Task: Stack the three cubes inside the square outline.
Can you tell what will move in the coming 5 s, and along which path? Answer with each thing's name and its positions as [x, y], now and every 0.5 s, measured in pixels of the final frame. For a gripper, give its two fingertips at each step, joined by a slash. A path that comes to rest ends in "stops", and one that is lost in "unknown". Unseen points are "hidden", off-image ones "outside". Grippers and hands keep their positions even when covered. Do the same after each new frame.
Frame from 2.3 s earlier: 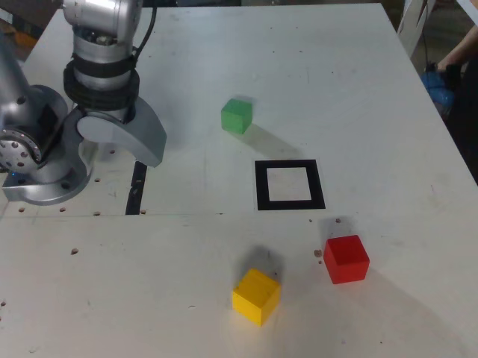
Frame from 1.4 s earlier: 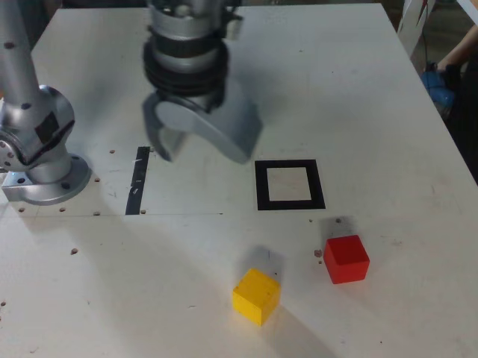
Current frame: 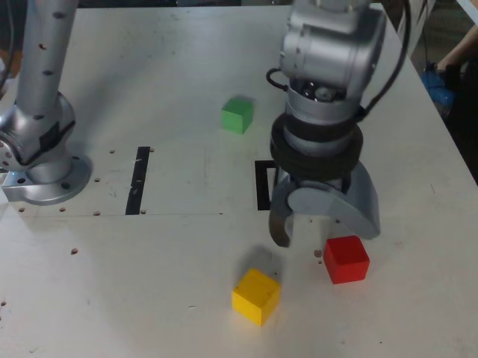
red cube: [347, 260] [347, 260] [340, 257] [313, 225] [281, 184] [267, 163] [278, 170] [287, 176] hidden hidden hidden
gripper: [364, 240]/[292, 230] [381, 268]/[313, 257] [365, 277]/[320, 269] [342, 275]/[316, 270] [301, 210]/[279, 206] [277, 180]/[257, 177] [293, 191]/[272, 187] [305, 194]/[277, 189] [331, 200]/[270, 188] [319, 197]/[244, 178] [290, 283]/[220, 244]

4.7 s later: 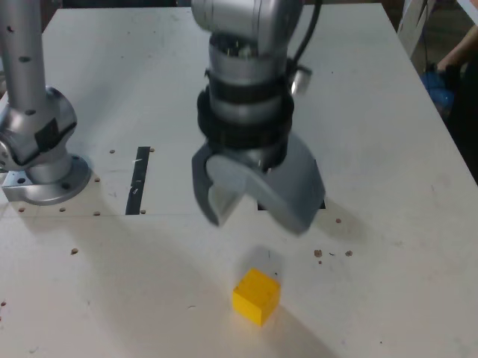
yellow cube: [256, 297] [256, 297] hidden hidden hidden hidden hidden [261, 131] [273, 143] [283, 154] [285, 156]
gripper: [311, 239]/[233, 210] [280, 293]/[215, 253] [260, 350]/[202, 304] [281, 338]/[222, 295] [260, 316]/[231, 296] [260, 318]/[234, 299] [244, 261]/[221, 248] [272, 147]/[248, 142] [284, 156]/[261, 152] [291, 169]/[269, 166] [311, 174]/[274, 168]

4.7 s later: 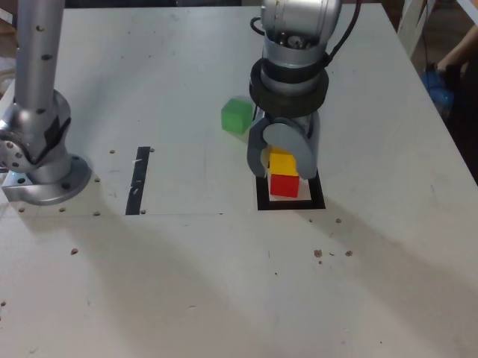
green cube: [237, 116] [237, 116] [237, 116] [237, 116] [237, 116] [237, 116] [234, 108] [234, 87] [253, 85] [279, 114] [283, 125]
gripper: [296, 171]/[274, 168] [333, 176]/[271, 165] [312, 134]/[244, 122] [257, 80]/[198, 67] [267, 120]/[220, 105] [250, 129]/[226, 121] [238, 123]/[227, 119] [238, 87]/[230, 86] [266, 95]/[256, 92] [280, 121]/[271, 118] [283, 135]/[274, 132]

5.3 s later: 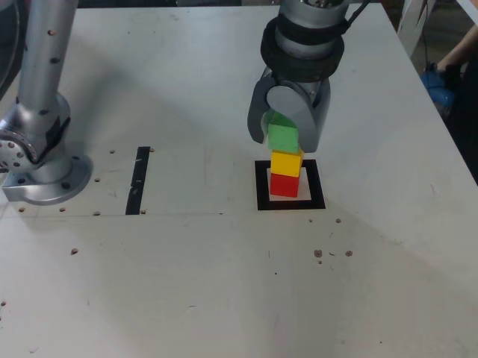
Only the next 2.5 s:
gripper: [284, 138]/[275, 134] [298, 147]/[274, 139] [332, 156]/[271, 135] [292, 106]/[225, 86] [236, 134]/[172, 121] [189, 181]/[126, 167]

